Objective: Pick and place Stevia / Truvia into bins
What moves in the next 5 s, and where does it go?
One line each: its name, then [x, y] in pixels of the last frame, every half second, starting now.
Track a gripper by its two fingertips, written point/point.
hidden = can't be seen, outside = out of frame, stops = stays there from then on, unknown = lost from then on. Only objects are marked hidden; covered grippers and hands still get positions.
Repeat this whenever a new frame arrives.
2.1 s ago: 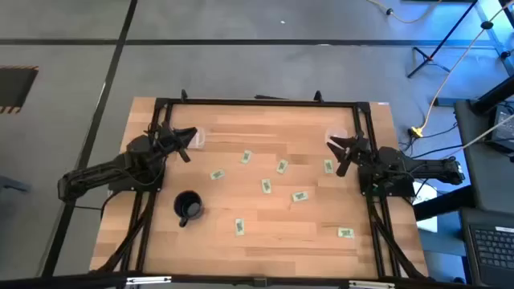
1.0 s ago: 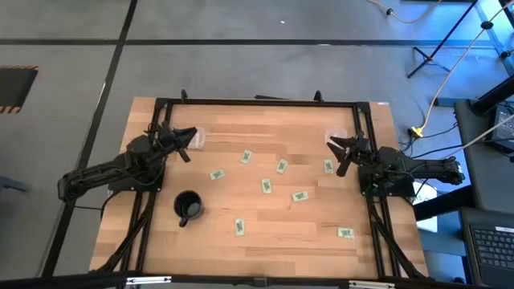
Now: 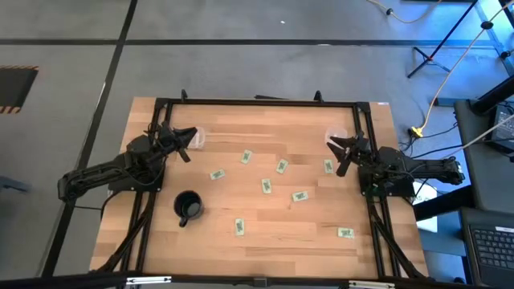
robot's right gripper: [327, 143]/[331, 137] [327, 143]/[331, 137] [327, 143]/[331, 137] [326, 146]/[329, 140] [322, 146]/[325, 138] [320, 165]/[321, 158] [327, 173]/[329, 166] [326, 178]/[327, 171] [327, 176]/[328, 170] [325, 174]/[326, 167] [330, 175]/[329, 169]

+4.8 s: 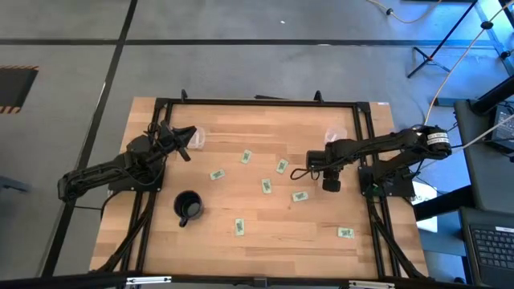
robot's right gripper: [328, 174]/[329, 167] [331, 177]/[330, 170] [331, 175]/[331, 173] [326, 172]/[326, 172] [319, 143]/[319, 143] [339, 132]/[339, 132] [335, 140]/[335, 140] [334, 141]/[334, 141] [336, 141]/[338, 139] [328, 132]/[333, 128] [304, 161]/[301, 154]

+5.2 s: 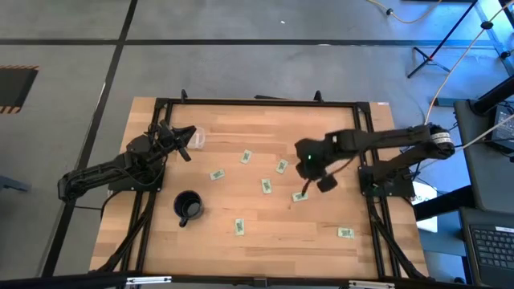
robot's right gripper: [304, 176]/[300, 170] [292, 189]/[291, 181] [290, 183]/[290, 175] [301, 188]/[298, 176] [306, 192]/[304, 180] [309, 204]/[306, 193] [309, 205]/[305, 194] [308, 204]/[304, 194] [305, 201]/[303, 195] stops

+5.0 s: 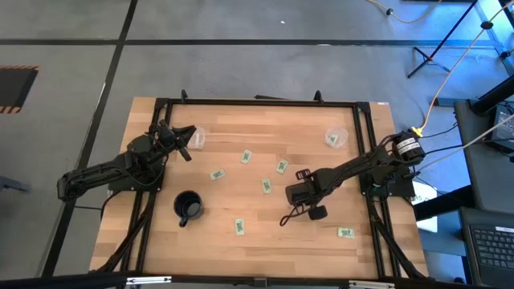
robot's right gripper: [306, 198]/[305, 196] [311, 189]/[311, 187] [329, 150]/[331, 149] [338, 139]/[340, 138] [338, 140]/[340, 139] [338, 140]/[339, 139] [338, 140]/[340, 139] [337, 141]/[341, 138] [328, 159]/[332, 155] [341, 183]/[346, 181] [336, 200]/[341, 198]

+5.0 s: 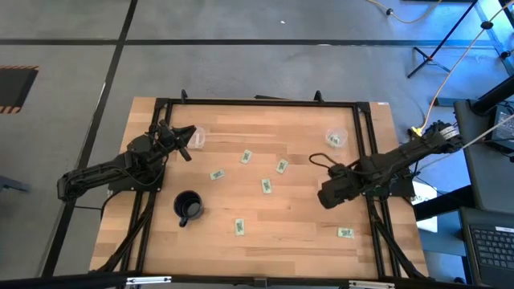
robot's right gripper: [336, 200]/[341, 198] [343, 212]/[350, 210] [348, 222]/[364, 218] [342, 230]/[357, 227] [342, 230]/[354, 224] [341, 232]/[351, 225] [343, 235]/[352, 226] [345, 233]/[351, 228] [347, 232]/[349, 229] [345, 230]/[346, 229] [332, 223]/[332, 223]

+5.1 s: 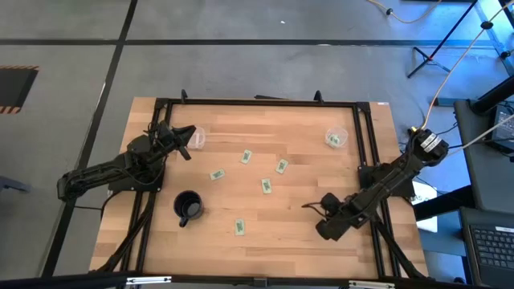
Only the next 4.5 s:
robot's left gripper: [195, 127]/[196, 128] [195, 127]/[196, 128] [195, 127]/[196, 128] [195, 127]/[196, 128] [195, 127]/[196, 128] [195, 127]/[196, 128] [195, 127]/[196, 128] [195, 127]/[196, 128] [195, 127]/[196, 128] [199, 137]/[200, 143]
robot's right gripper: [329, 219]/[329, 219] [310, 172]/[311, 172] [336, 139]/[336, 138] [340, 129]/[340, 129] [338, 132]/[338, 132] [337, 135]/[337, 135] [335, 136]/[339, 134] [325, 132]/[331, 130] [293, 152]/[297, 146] [288, 175]/[290, 169]

